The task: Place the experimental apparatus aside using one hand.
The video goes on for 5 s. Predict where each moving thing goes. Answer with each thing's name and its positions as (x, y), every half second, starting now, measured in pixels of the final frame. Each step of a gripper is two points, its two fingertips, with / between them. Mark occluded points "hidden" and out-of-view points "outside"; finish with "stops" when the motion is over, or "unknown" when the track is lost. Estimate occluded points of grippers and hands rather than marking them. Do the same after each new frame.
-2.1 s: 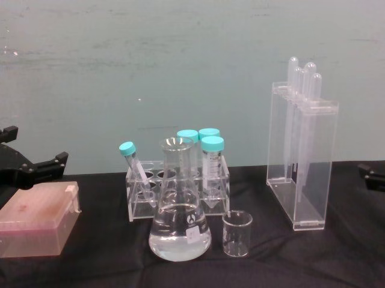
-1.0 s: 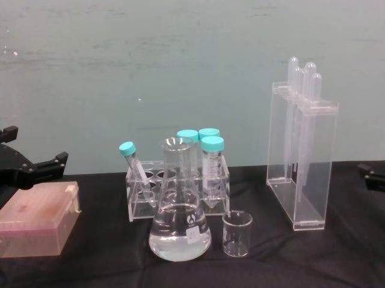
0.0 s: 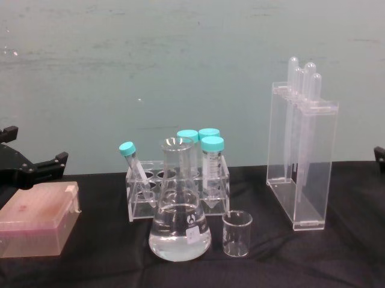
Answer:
robot's right gripper: (380, 151)/outside (360, 129)/outside (335, 112)/outside (307, 103)/(362, 89) (292, 94)/(349, 82) (287, 90)/(342, 80) (284, 92)/(338, 84) (283, 95)/(336, 88) (278, 99)/(330, 92) stops

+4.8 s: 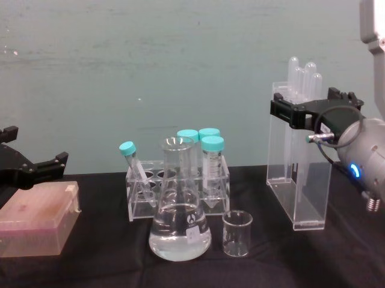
robot's right gripper: (278, 100)/(330, 93) (276, 102)/(328, 95) (274, 102)/(325, 96) (273, 103)/(323, 97) (273, 103)/(324, 97) (274, 102)/(323, 97) (283, 101)/(314, 97) (283, 101)/(314, 97) (283, 101)/(314, 97) (284, 99)/(315, 95) (289, 96)/(320, 92)

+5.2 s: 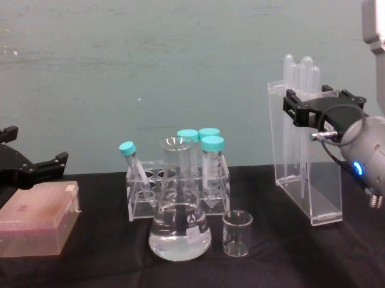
clear acrylic pipette rack: (307, 149) (315, 148) (327, 145) (340, 141) (353, 138) (366, 138) (377, 139) (384, 138) stops
robot's right gripper: (292, 95)/(323, 90) (300, 93)/(332, 88) (314, 89)/(346, 85) (329, 85)/(361, 81) (345, 82)/(376, 80) (360, 83)/outside (374, 83)/outside outside outside outside outside

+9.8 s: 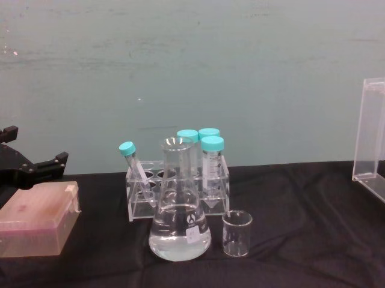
robot's right gripper: outside outside outside outside outside outside outside (378, 52)/outside (337, 63)/outside (311, 91)/(353, 70) (296, 129)/(332, 107)

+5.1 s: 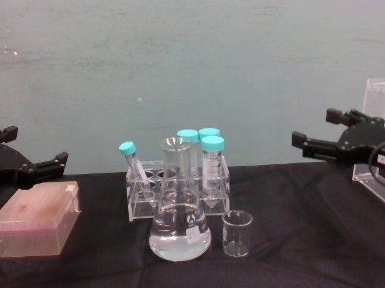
robot's right gripper: (295, 137)/(328, 115) (282, 164)/(310, 139) (264, 187)/(287, 159) (248, 195)/(269, 163) (239, 206)/(258, 172) (232, 221)/(249, 185) (226, 226)/(242, 190) (223, 231)/(238, 195) (221, 235)/(236, 200) (222, 240)/(237, 205) (221, 241)/(237, 206)

